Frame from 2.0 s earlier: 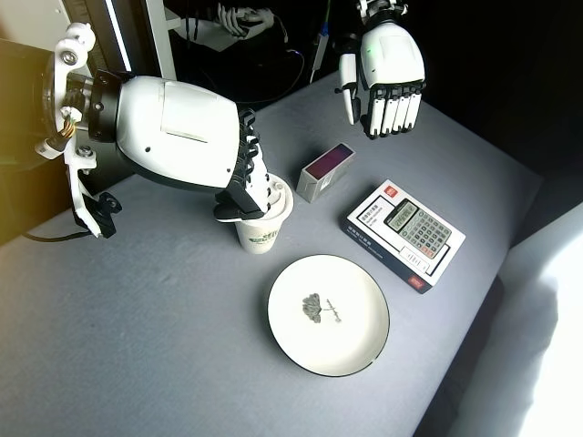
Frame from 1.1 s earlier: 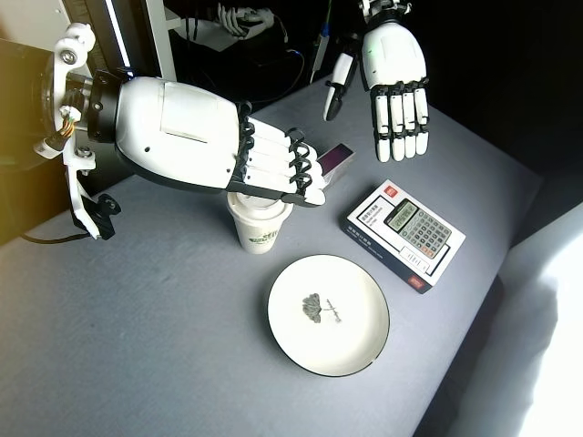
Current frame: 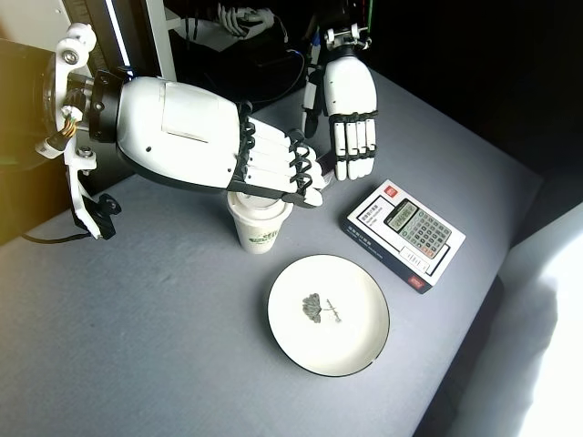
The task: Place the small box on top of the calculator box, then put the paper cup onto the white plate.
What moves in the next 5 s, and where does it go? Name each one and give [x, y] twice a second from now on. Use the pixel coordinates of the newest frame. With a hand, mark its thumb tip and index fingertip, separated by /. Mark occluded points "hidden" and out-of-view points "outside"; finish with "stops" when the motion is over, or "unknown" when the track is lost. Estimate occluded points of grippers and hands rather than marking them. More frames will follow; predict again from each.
small white and purple box: [326, 173] [325, 172] [325, 171] [324, 168] [331, 165] [356, 172] [374, 185] [393, 198] [396, 206] [399, 214] [402, 221]
left robot hand: [234, 152]/[313, 157] [234, 152]/[313, 158] [234, 153]/[312, 159] [234, 153]/[310, 161] [234, 154]/[308, 162] [234, 152]/[311, 158] [232, 153]/[310, 160] [230, 153]/[309, 163] [230, 156]/[311, 167] [231, 159]/[314, 171] [232, 162]/[316, 175]
right robot hand: [307, 137]/[342, 179] [310, 144]/[337, 184] [313, 150]/[331, 189] [318, 152]/[328, 187] [326, 149]/[340, 183] [355, 155]/[373, 189] [376, 167]/[396, 203] [396, 180]/[418, 217] [385, 183]/[427, 225] [374, 186]/[436, 233] [363, 189]/[445, 241]

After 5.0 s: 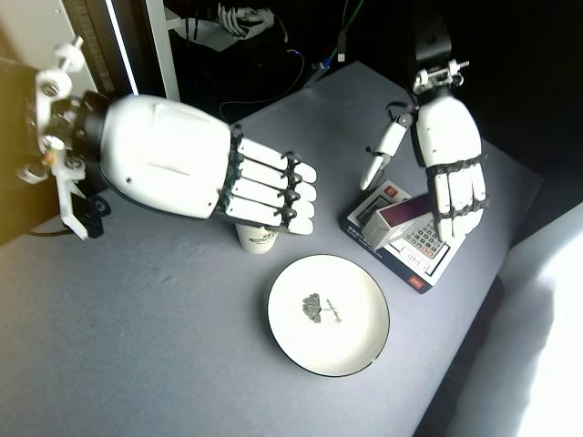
white lidded paper cup: [260, 213] [260, 213] [260, 213] [260, 213] [260, 213] [260, 213] [260, 213] [262, 209] [266, 203] [316, 219] [350, 254]
left robot hand: [232, 162]/[316, 175] [254, 150]/[324, 155] [259, 164]/[322, 168] [260, 178]/[326, 193] [255, 180]/[323, 194] [250, 182]/[318, 195] [244, 186]/[313, 196] [246, 182]/[309, 189] [249, 176]/[306, 180] [300, 186]/[363, 195] [333, 226]/[405, 242]
right robot hand: [363, 189]/[445, 241] [338, 153]/[423, 204] [301, 101]/[354, 152] [284, 87]/[319, 135] [273, 85]/[303, 138] [269, 86]/[298, 141] [271, 88]/[299, 143] [272, 89]/[300, 144] [273, 90]/[300, 145] stops

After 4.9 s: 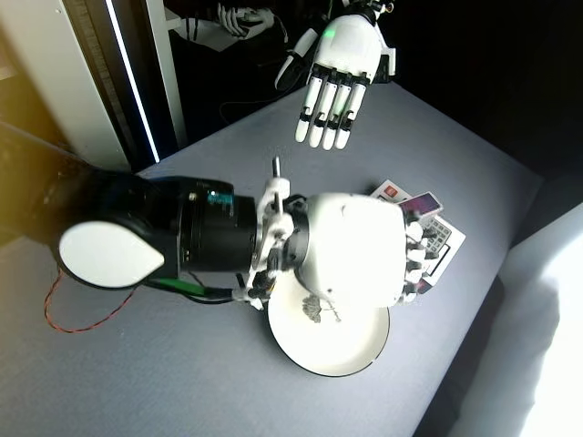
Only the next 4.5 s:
white lidded paper cup: [350, 251] [352, 273] [354, 286] [354, 289] stops
left robot hand: [333, 223]/[405, 239] [330, 249]/[401, 272] [328, 263]/[399, 288] [327, 266]/[399, 290] [328, 261]/[412, 291] [331, 253]/[430, 292] [330, 244]/[439, 295] [281, 193]/[408, 229] [217, 160]/[353, 186] [197, 157]/[322, 194]
right robot hand: [277, 88]/[299, 141] [280, 90]/[303, 143] [285, 91]/[308, 142] [284, 91]/[306, 143] [283, 91]/[305, 144] [283, 90]/[305, 144] [282, 90]/[305, 144] [282, 92]/[306, 145] stops

